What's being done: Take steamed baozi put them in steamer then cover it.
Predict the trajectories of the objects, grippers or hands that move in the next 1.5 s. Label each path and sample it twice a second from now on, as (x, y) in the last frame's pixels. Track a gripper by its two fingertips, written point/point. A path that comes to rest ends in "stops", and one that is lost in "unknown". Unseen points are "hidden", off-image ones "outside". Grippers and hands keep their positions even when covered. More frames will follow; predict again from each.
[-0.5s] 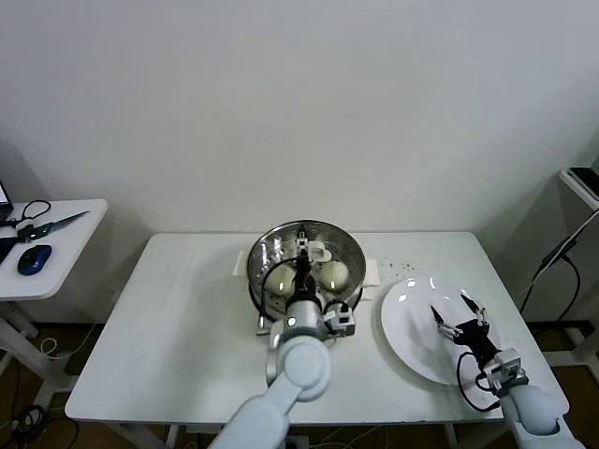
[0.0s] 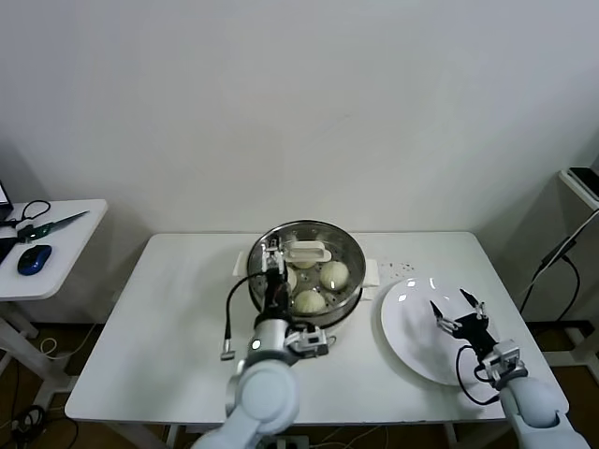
robot's left gripper: (277, 231)/(285, 260) (193, 244)/(221, 267) (148, 274)/(193, 283) (129, 291)/(177, 292)
robot's right gripper: (461, 296)/(430, 307) (456, 289)/(425, 300) (445, 289)/(415, 301) (448, 287)/(416, 297)

